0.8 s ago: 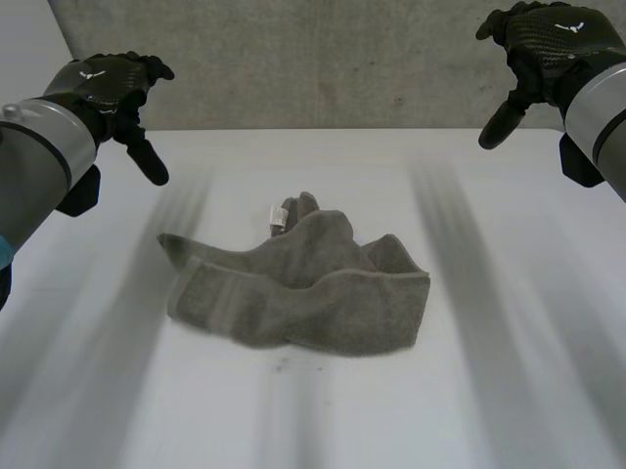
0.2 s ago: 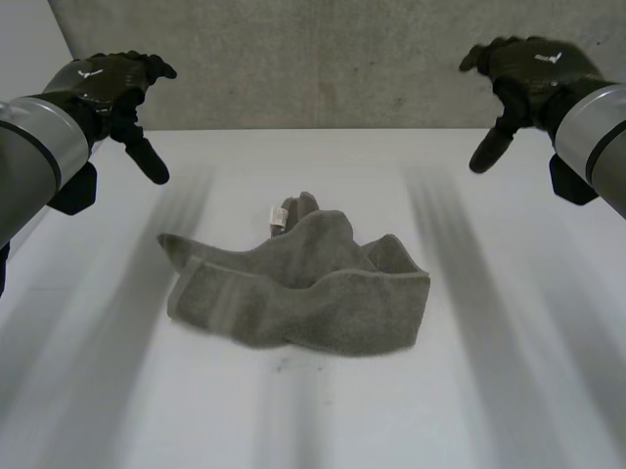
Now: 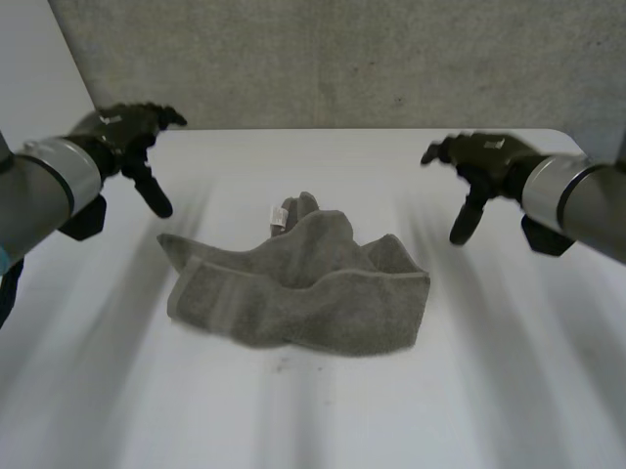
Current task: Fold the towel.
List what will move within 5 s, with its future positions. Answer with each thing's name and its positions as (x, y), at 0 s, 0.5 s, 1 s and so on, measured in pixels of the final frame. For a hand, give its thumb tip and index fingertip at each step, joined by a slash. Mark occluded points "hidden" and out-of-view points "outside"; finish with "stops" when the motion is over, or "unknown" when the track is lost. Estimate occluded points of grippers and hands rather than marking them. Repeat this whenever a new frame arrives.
gray towel: (300, 283) (300, 283) (300, 285) (300, 262) (298, 203) (328, 210) (328, 249) (325, 251) (322, 252) (320, 226) (332, 204)
left black robot hand: (165, 213)/(184, 123) (167, 294)/(196, 244) (187, 306)/(219, 255) (198, 273)/(225, 232) (193, 174)/(202, 160) (184, 225)/(190, 207) (159, 194)/(163, 179) (158, 200)/(163, 184) (158, 205)/(162, 188) (134, 192)/(136, 174) (115, 169)/(114, 148)
right black robot hand: (457, 240)/(424, 162) (408, 311)/(379, 264) (407, 316)/(377, 269) (401, 264)/(376, 225) (389, 127)/(378, 109) (364, 267)/(322, 233) (425, 268)/(401, 219) (404, 280)/(367, 240) (388, 284)/(342, 253) (466, 208)/(437, 185) (575, 121)/(560, 100)

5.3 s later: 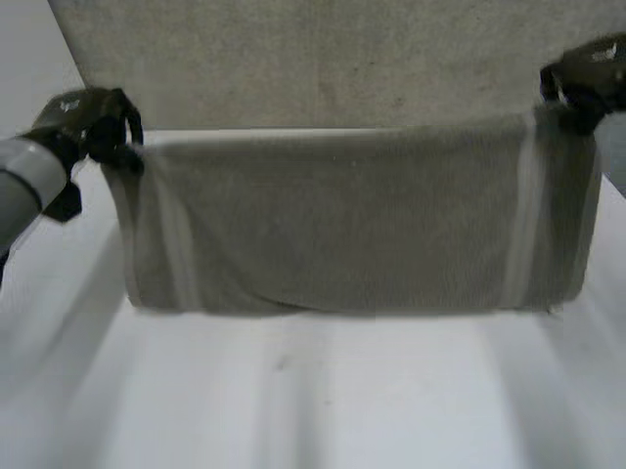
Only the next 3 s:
gray towel: (352, 225) (332, 116) (334, 227) (346, 240) (344, 237) stops
left black robot hand: (137, 166)/(138, 145) outside (156, 233)/(158, 217) (168, 232)/(175, 191) (186, 254)/(199, 171) (184, 289)/(199, 195) (185, 290)/(201, 195)
right black robot hand: (569, 123)/(550, 100) outside (523, 214)/(510, 195) (527, 205)/(512, 172) (517, 236)/(494, 177) (526, 265)/(503, 216) (526, 260)/(509, 233)

